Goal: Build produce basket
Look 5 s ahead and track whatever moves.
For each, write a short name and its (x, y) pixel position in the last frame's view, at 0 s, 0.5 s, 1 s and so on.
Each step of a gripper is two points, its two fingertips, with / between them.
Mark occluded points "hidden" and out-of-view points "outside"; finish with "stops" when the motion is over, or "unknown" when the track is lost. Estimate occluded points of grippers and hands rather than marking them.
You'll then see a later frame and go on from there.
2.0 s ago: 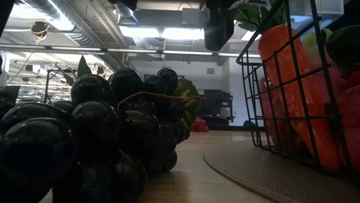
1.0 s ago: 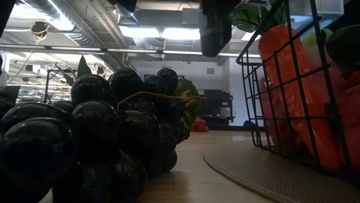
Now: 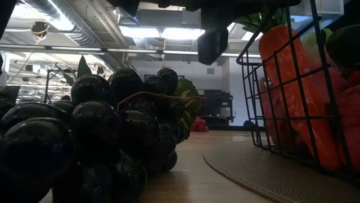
long dark purple vegetable: hidden hidden (347, 4) (325, 16) (331, 50) (328, 59) (322, 62) stops
robot's left gripper: outside outside outside outside outside outside outside outside outside outside (99, 35)/(101, 30)
robot's right gripper: outside outside outside outside outside outside/(330, 1) outside/(325, 8) outside outside outside outside

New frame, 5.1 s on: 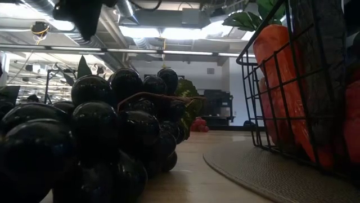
orange fruit cluster with leaves: hidden hidden hidden hidden hidden hidden hidden (125, 48) (169, 3) (185, 2) (186, 2)
robot's left gripper: (92, 40)/(95, 35) (76, 48)/(80, 45) (53, 74)/(57, 73) (56, 95)/(59, 94) (48, 105)/(50, 105) (51, 109)/(53, 109) (64, 105)/(64, 105) (123, 27)/(123, 27) outside outside outside

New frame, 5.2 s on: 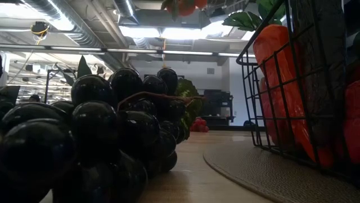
orange fruit cluster with leaves: (186, 2) (185, 3) (186, 4) (196, 6) (210, 1) hidden hidden hidden hidden hidden hidden
robot's right gripper: outside outside outside (197, 7)/(197, 7) outside outside outside outside outside outside outside

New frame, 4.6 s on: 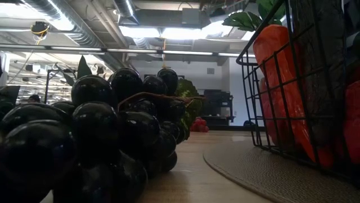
robot's left gripper: outside outside outside (133, 4)/(136, 0) (92, 31)/(96, 29) (117, 52)/(121, 50) (121, 75)/(126, 75) (120, 98)/(124, 99) (117, 107)/(120, 108) (115, 109)/(118, 110) (118, 109)/(119, 110)
robot's right gripper: outside outside outside outside outside outside outside outside outside/(237, 2) stops

